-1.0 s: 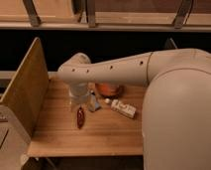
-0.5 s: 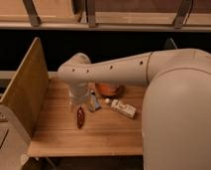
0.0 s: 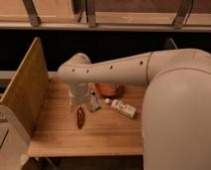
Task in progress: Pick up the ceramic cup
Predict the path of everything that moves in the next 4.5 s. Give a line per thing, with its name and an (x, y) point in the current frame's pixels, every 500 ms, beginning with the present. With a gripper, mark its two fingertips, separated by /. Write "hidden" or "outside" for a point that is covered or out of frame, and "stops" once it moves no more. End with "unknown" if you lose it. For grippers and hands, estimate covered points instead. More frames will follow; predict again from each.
robot gripper: (72, 110)/(91, 109) (72, 110)/(91, 109) (73, 108)/(93, 106) (73, 106)/(95, 103) (89, 94)/(111, 93) (97, 86)/(116, 87) (98, 85)/(116, 86) (99, 85)/(117, 87) (100, 85)/(117, 88) (100, 86)/(117, 89)

